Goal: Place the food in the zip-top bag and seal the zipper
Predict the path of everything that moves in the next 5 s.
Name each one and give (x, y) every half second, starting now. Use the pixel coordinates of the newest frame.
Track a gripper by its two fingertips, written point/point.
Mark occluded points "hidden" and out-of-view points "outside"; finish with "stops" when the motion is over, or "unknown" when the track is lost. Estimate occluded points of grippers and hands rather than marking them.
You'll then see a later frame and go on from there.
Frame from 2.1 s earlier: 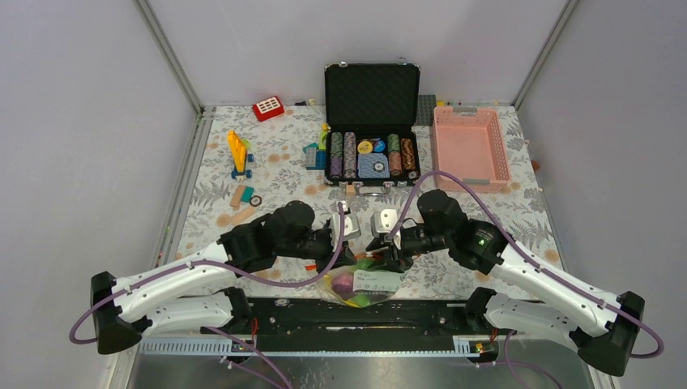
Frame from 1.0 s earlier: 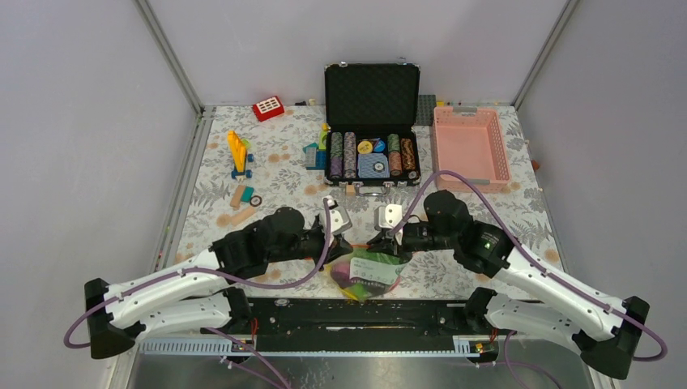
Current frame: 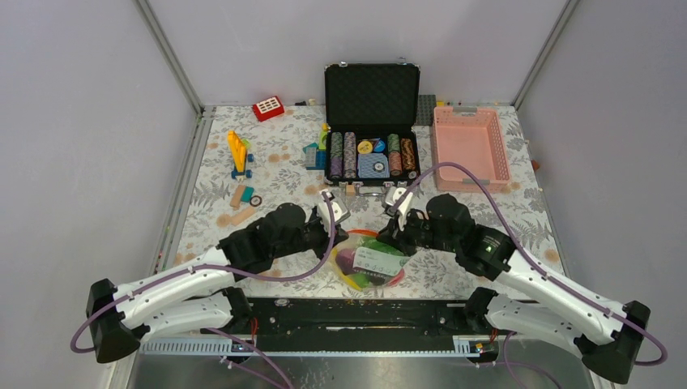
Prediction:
clear zip-top bag of toy food: (368, 261) (362, 265) (363, 261) (364, 262) (362, 263) (338, 264) (333, 250) (369, 234) (377, 232) (375, 227) (371, 230)
left gripper: (347, 239)/(349, 234) (350, 247)/(352, 243) (345, 243)/(347, 239) (344, 243)/(346, 239) (345, 245)/(347, 241) (346, 249)/(348, 245) (349, 248)/(348, 240) (345, 250)/(325, 221) (367, 259)/(350, 235) (380, 253)/(371, 230) (378, 248)/(373, 233)
right gripper: (378, 239)/(379, 233) (362, 240)/(362, 234) (404, 251)/(387, 232) (417, 261)/(404, 242) (408, 269)/(400, 252) (386, 255)/(380, 244) (381, 242)/(379, 233) (394, 239)/(393, 232) (400, 238)/(399, 232) (394, 236)/(393, 230) (390, 238)/(389, 232)

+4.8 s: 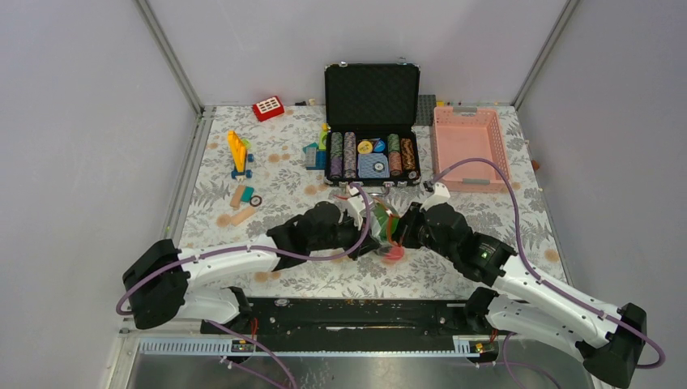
clear zip-top bag of toy food: (376, 226) (361, 241) (368, 243) (375, 242) (376, 256) (378, 271) (383, 275) (384, 256) stops
left gripper: (379, 247)/(372, 230) (375, 251)/(373, 240) (372, 257)/(373, 248) (365, 254)/(367, 247) (367, 263)/(370, 257) (370, 271)/(375, 265) (353, 261)/(370, 238) (347, 218)/(330, 198) (357, 227)/(336, 199) (368, 232)/(349, 199) (373, 233)/(356, 198)
right gripper: (393, 239)/(393, 232) (382, 238)/(381, 230) (393, 232)/(413, 215) (402, 260)/(411, 221) (397, 272)/(397, 238) (392, 274)/(389, 256) (393, 266)/(392, 259) (392, 244)/(392, 239) (389, 240)/(389, 235) stops

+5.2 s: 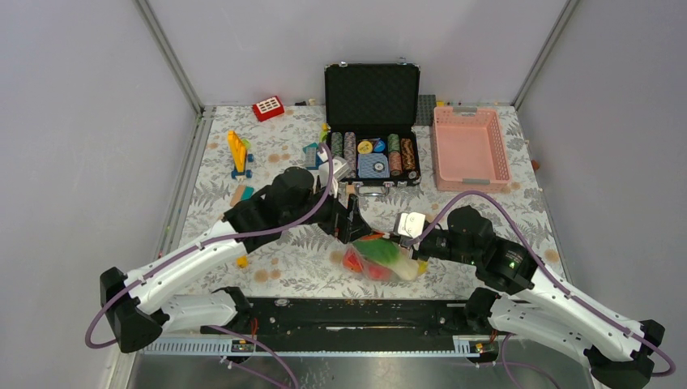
left gripper: (374, 233)/(355, 198) (369, 234)/(355, 204) (363, 237)/(359, 224) (363, 244)/(353, 217) (366, 251)/(363, 218) (374, 251)/(379, 231) (368, 246)/(377, 236) (361, 243)/(366, 235) (366, 252)/(365, 233) (381, 249)/(384, 238) (380, 246)/(384, 239)

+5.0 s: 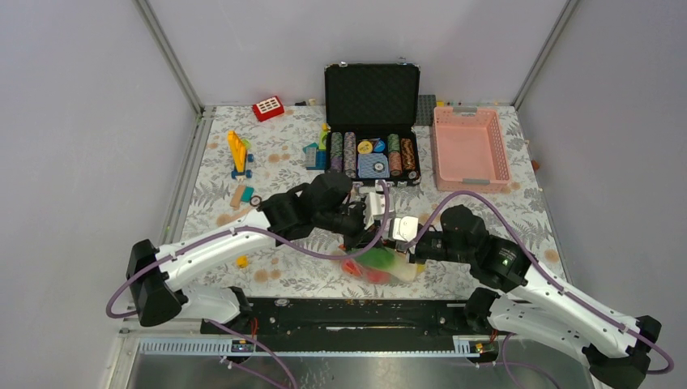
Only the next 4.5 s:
clear zip-top bag of toy food: (381, 261) (381, 263) (389, 251) (397, 239) (409, 237) (420, 241) (432, 245) (430, 246) (424, 247) (420, 247)
left gripper: (380, 246)/(384, 239) (363, 243)/(366, 237) (350, 236)/(338, 221) (336, 228)/(310, 204) (321, 218)/(297, 193) (314, 216)/(295, 189) (306, 214)/(293, 185) (298, 212)/(285, 181) (290, 209)/(275, 178) (284, 206)/(267, 175)
right gripper: (388, 245)/(388, 240) (386, 243)/(386, 238) (396, 233)/(397, 228) (406, 223)/(407, 218) (409, 222)/(411, 216) (403, 225)/(406, 218) (398, 228)/(401, 220) (419, 224)/(428, 208) (449, 217)/(466, 192) (472, 212)/(495, 182)

